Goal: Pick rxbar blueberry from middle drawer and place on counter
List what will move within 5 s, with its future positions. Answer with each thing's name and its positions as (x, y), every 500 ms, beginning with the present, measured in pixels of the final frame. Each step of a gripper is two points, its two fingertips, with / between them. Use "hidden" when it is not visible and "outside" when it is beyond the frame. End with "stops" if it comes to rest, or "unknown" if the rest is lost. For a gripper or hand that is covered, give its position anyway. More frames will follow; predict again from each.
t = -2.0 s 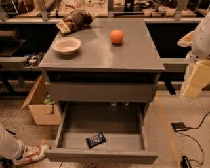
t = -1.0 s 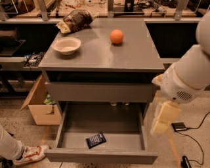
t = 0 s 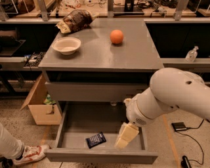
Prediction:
robot gripper with yellow fingers: (118, 148)/(124, 101) (115, 145)/(121, 100) (109, 142)/(114, 101) (101, 137)/(106, 103) (98, 137)/(102, 105) (97, 138)/(100, 108) (95, 140)/(99, 110) (97, 142)/(101, 113) (97, 144)/(101, 116) (96, 146)/(100, 118) (94, 148)/(98, 122)

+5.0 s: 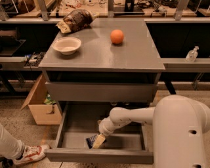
dark blue rxbar blueberry: (96, 140) (96, 140) (95, 140) (95, 141) (97, 138) (98, 135) (97, 135) (101, 128) (105, 123) (110, 118) (115, 112)
robot gripper with yellow fingers: (94, 148)/(98, 122) (94, 149)/(97, 123) (93, 149)/(96, 125) (92, 148)/(96, 125) (92, 143)/(95, 127) (91, 139)/(93, 129) (90, 139)/(91, 129) (93, 132)/(94, 121) (98, 127)/(98, 115) (102, 122)/(103, 109) (107, 116)/(108, 103)

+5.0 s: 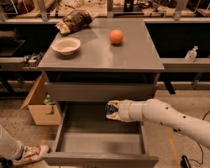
dark blue rxbar blueberry: (115, 112) (118, 107) (120, 103) (123, 95) (126, 82) (127, 71) (125, 63) (122, 58) (120, 56) stops
robot gripper with yellow fingers: (107, 116)/(108, 103) (109, 112)/(111, 98) (111, 107)/(113, 92) (114, 100)/(115, 85) (117, 88)/(117, 73) (118, 78)/(117, 63) (117, 71)/(114, 56) (114, 65)/(110, 52) (114, 62)/(109, 50) stops

